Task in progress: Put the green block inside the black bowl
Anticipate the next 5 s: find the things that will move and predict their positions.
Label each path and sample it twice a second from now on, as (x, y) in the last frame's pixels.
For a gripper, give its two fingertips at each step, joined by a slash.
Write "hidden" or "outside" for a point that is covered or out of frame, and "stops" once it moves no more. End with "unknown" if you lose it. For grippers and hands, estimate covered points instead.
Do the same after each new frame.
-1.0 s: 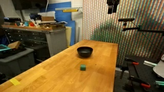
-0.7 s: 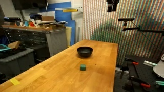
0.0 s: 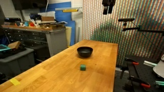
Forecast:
green block: (83, 67) (83, 67) (83, 67) (83, 67) (83, 67) (83, 67) (83, 67) (83, 67) (80, 63) (77, 51) (78, 44)
gripper: (109, 13)/(105, 14) (97, 25)/(93, 29) (88, 39)/(86, 45) (86, 48)/(84, 55) (85, 55)/(83, 62) (84, 59)/(83, 66) (85, 63)/(85, 71) (84, 66)/(84, 70) (82, 62)/(82, 66) (77, 50)/(76, 52) (80, 44)/(78, 46)

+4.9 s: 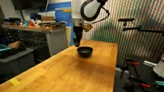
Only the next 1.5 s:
green block: (77, 45) (81, 44) (84, 48) (84, 51)
gripper: (79, 44)/(77, 46) (83, 44)/(81, 46) (85, 48)/(82, 50) (86, 51)/(82, 53)

